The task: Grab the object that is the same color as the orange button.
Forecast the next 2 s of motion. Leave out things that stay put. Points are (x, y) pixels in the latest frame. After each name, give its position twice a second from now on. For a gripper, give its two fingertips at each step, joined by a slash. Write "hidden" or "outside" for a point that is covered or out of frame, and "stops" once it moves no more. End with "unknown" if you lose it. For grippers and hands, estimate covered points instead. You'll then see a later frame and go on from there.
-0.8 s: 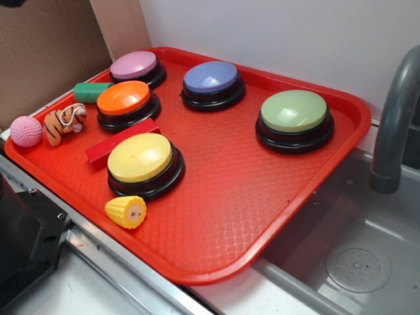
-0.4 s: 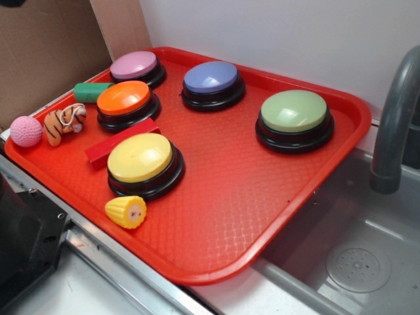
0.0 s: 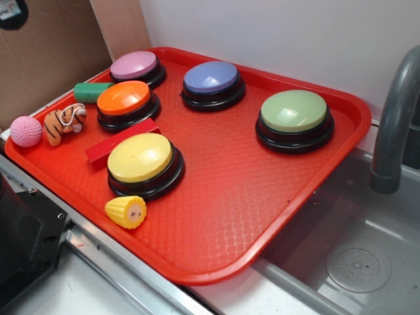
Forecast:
robot's right gripper: (3, 7)/(24, 21) (14, 32)/(23, 52) (18, 62)/(29, 86) (48, 93)/(59, 119) (69, 114)/(78, 138)

